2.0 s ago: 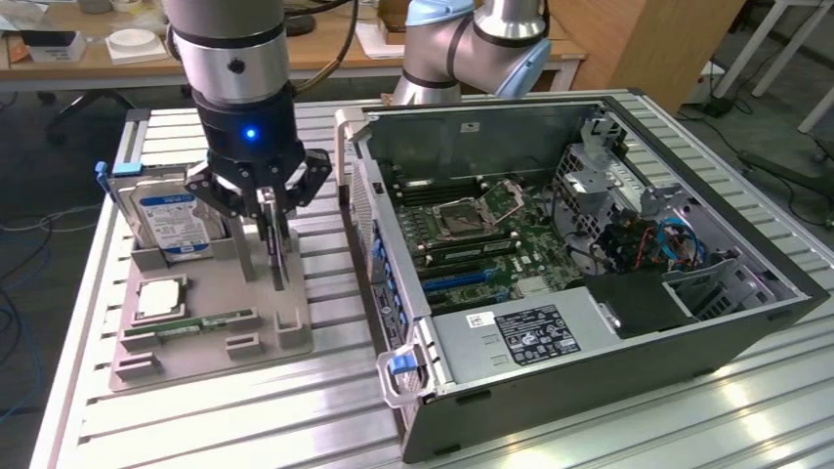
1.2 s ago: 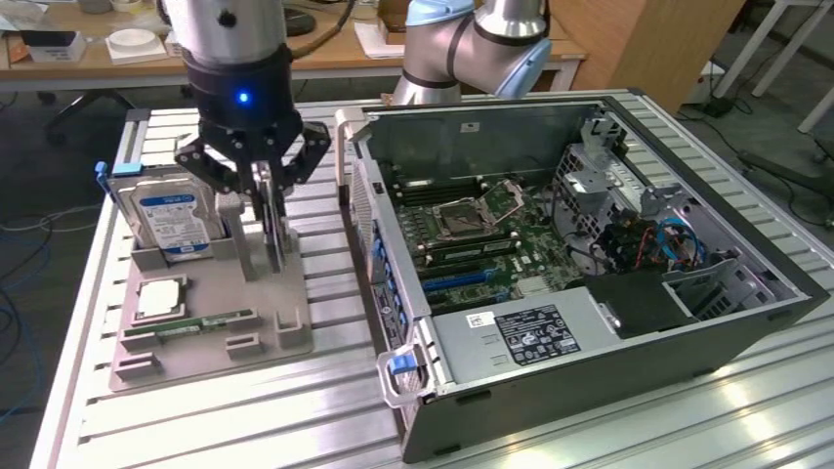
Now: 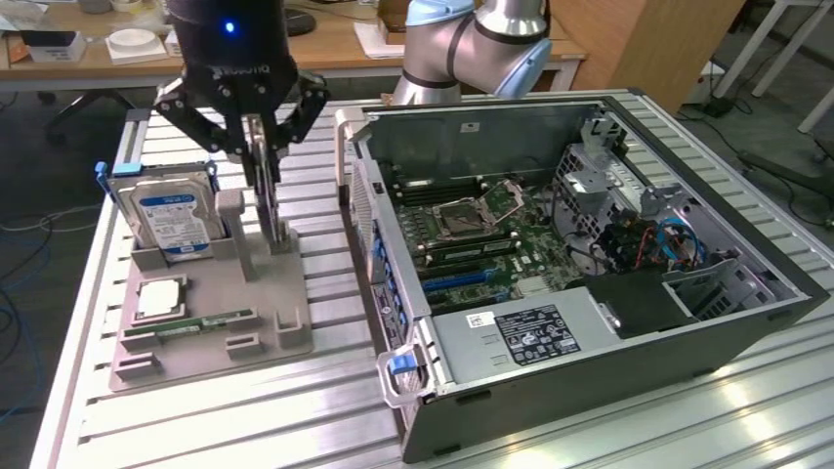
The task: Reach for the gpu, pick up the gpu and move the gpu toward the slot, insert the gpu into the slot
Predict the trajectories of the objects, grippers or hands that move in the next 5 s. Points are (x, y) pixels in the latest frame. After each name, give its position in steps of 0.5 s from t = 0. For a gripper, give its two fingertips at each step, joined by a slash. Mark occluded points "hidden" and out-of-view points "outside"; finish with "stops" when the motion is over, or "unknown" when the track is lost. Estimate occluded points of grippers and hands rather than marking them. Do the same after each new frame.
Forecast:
graphics card: (266, 185) (263, 174) (260, 160) (257, 142) (255, 130) (263, 124) (279, 122) (308, 121) (338, 120) (361, 119) (381, 118)
gripper: (273, 181)/(255, 184) (271, 168)/(252, 170) (269, 160)/(250, 163) (266, 144)/(246, 146) (264, 128)/(243, 130) (267, 128)/(247, 130) (288, 126)/(268, 128) (314, 124)/(295, 126) (339, 122)/(320, 124) (362, 121)/(344, 122) (381, 119)/(363, 121)

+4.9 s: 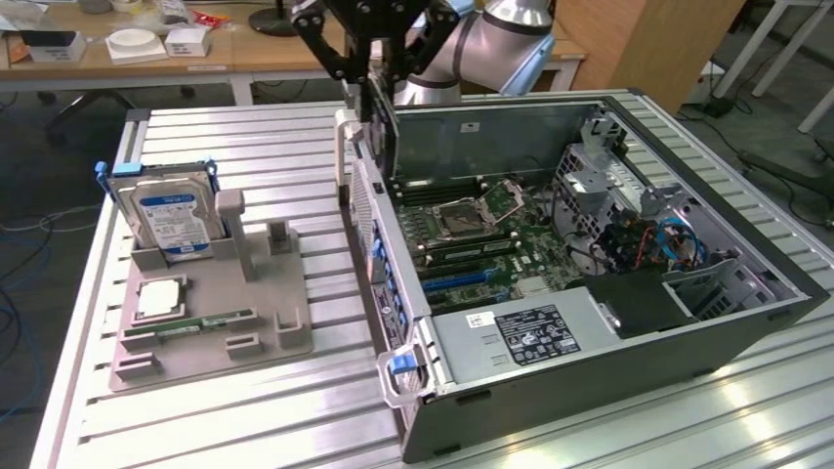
graphics card: (378, 119) (392, 118) (406, 118) (420, 117) (435, 117) (453, 116) (476, 115) (493, 113) (510, 112) (526, 112) (539, 111)
gripper: (376, 120)/(358, 121) (397, 118)/(379, 120) (412, 117)/(395, 119) (424, 117)/(408, 118) (438, 116)/(422, 118) (456, 115)/(440, 117) (474, 114)/(458, 116) (494, 113)/(479, 115) (511, 112)/(497, 114) (528, 111)/(514, 113) (543, 110)/(530, 112)

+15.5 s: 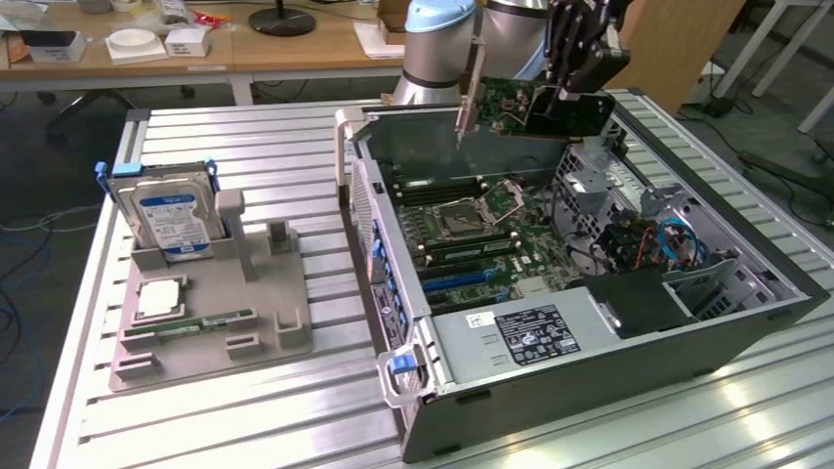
graphics card: (538, 109) (538, 109) (538, 109) (539, 110) (539, 112) (539, 116) (539, 120) (538, 122) stops

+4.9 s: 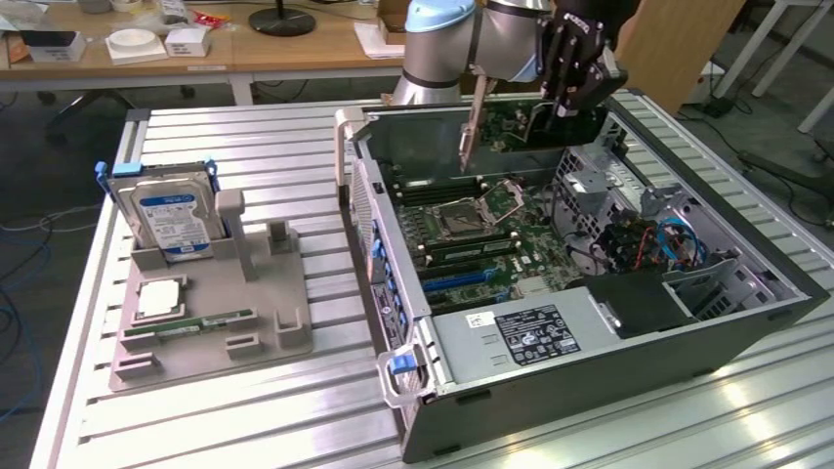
graphics card: (536, 125) (533, 132) (530, 140) (527, 147) (525, 153) (523, 159) (521, 163) (518, 166) (511, 169) (503, 171) (495, 174)
gripper: (545, 123)/(552, 132) (543, 130)/(549, 139) (540, 138)/(546, 147) (538, 144)/(544, 153) (535, 151)/(541, 160) (533, 157)/(539, 166) (531, 163)/(537, 172) (531, 163)/(537, 172) (521, 165)/(526, 175) (511, 168)/(516, 177) (503, 171)/(509, 180)

